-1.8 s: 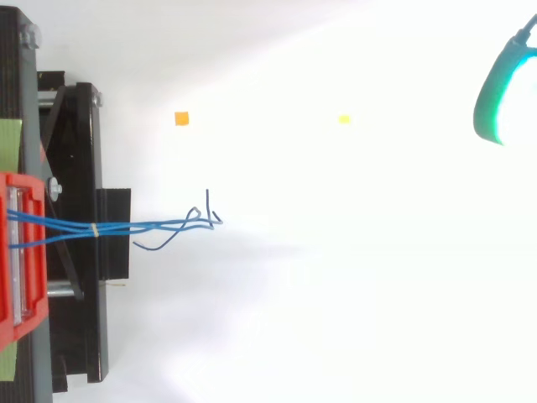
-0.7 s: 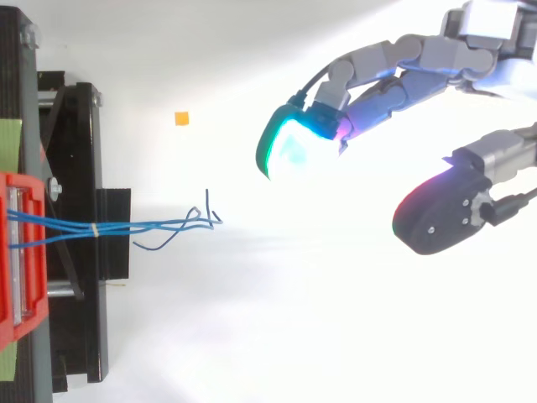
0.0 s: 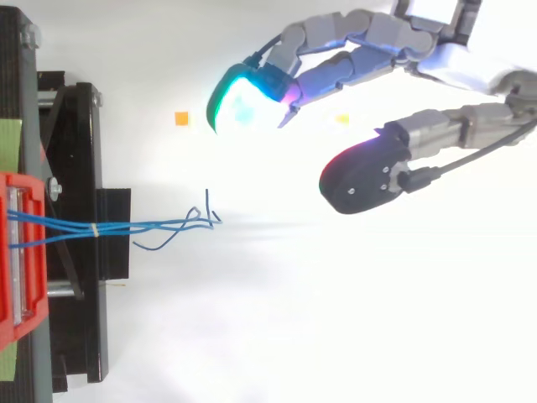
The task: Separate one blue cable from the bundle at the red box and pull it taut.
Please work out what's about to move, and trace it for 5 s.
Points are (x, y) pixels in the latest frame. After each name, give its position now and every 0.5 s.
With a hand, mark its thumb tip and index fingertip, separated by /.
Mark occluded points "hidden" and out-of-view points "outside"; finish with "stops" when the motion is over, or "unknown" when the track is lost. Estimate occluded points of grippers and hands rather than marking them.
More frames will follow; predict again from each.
five-fingered robot hand: (319, 189)/(227, 139) (261, 201)/(188, 149) (205, 236)/(147, 198) (168, 262)/(121, 237) (161, 266)/(120, 250) (157, 260)/(119, 249) (149, 261)/(115, 255) (142, 261)/(111, 261) (141, 263)/(112, 264) (142, 265)/(114, 266) (142, 268)/(116, 269)

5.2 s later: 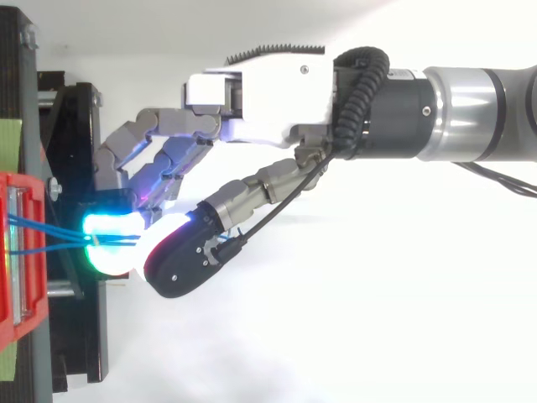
blue cable: (128, 238) (128, 232) (128, 232) (128, 236) (129, 241) (129, 244) (129, 244) (129, 248) stops
blue cable: (122, 239) (122, 234) (122, 234) (122, 239) (122, 243) (122, 247) stops
five-fingered robot hand: (142, 270)/(115, 272) (138, 256)/(116, 264) (138, 250)/(117, 251) (137, 261)/(113, 258) (135, 271)/(109, 264) (134, 279)/(107, 270) (135, 277)/(112, 271) (135, 285)/(110, 277) (128, 285)/(108, 280) (124, 283)/(112, 279) (133, 290)/(120, 279)

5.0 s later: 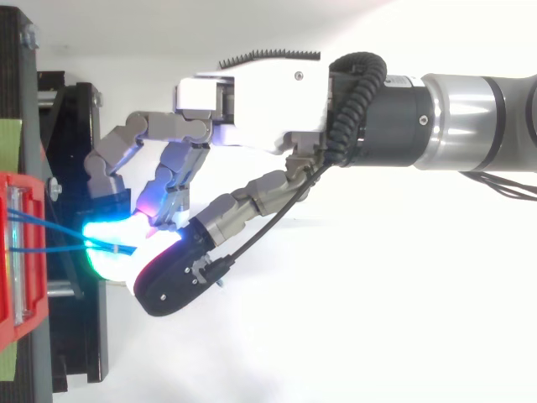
blue cable: (132, 249) (134, 248) (133, 238) (134, 244) (135, 241) (137, 241) (138, 243) (138, 242) stops
blue cable: (122, 250) (124, 246) (122, 239) (122, 246) (123, 244) stops
five-fingered robot hand: (133, 290)/(120, 279) (136, 289)/(124, 276) (119, 269)/(115, 272) (132, 288)/(124, 275) (147, 302)/(134, 274) (147, 300)/(135, 274) (135, 289)/(132, 275) (133, 286)/(135, 273) (132, 283)/(138, 271) (134, 284)/(141, 270) (168, 312)/(148, 271)

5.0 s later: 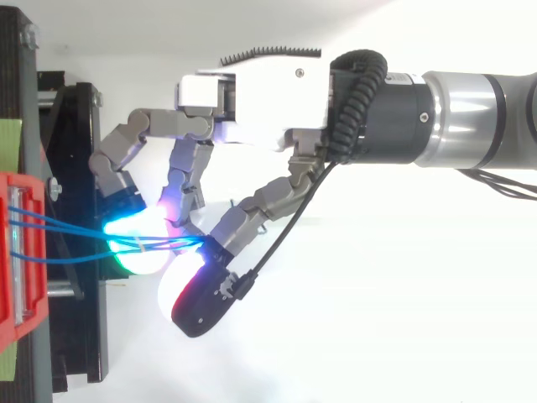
blue cable: (124, 242) (124, 243) (124, 245) (124, 247) (124, 254) (123, 268) (124, 274) (122, 293) (124, 309) (120, 311) (115, 310)
blue cable: (126, 252) (127, 252) (126, 256) (126, 260) (125, 264) (124, 263) (124, 260) (123, 278) (123, 272) (121, 283) (119, 299)
five-fingered robot hand: (168, 312)/(148, 271) (141, 282)/(135, 275) (135, 282)/(135, 274) (139, 291)/(138, 273) (152, 304)/(141, 274) (166, 312)/(143, 275) (139, 291)/(139, 275) (155, 308)/(140, 276) (138, 287)/(136, 277) (143, 292)/(135, 277) (157, 306)/(137, 277)

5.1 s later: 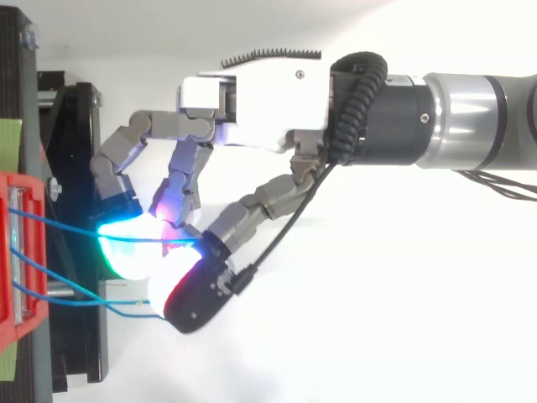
blue cable: (141, 240) (140, 238) (139, 239) (139, 239) (139, 236) (139, 238) (139, 233) stops
five-fingered robot hand: (159, 309)/(137, 277) (130, 275)/(130, 275) (119, 266)/(127, 275) (119, 265)/(128, 275) (120, 259)/(131, 275) (120, 257)/(132, 276) (121, 250)/(132, 272) (121, 249)/(132, 271) (121, 245)/(133, 267) (122, 241)/(133, 264) (125, 243)/(135, 265)

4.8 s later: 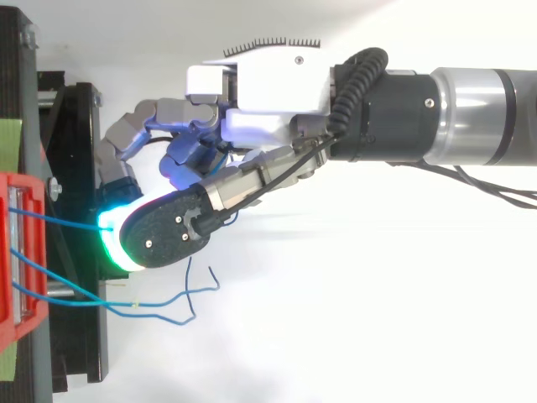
blue cable: (139, 228) (142, 234) (144, 240) (146, 245) (146, 240) (147, 242) (155, 251) (163, 254) (166, 249) stops
five-fingered robot hand: (122, 241)/(133, 264) (129, 246)/(139, 268) (136, 251)/(146, 271) (141, 252)/(151, 275) (137, 239)/(150, 274) (154, 241)/(161, 276) (187, 256)/(188, 282) (214, 263)/(213, 284) (223, 259)/(222, 279) stops

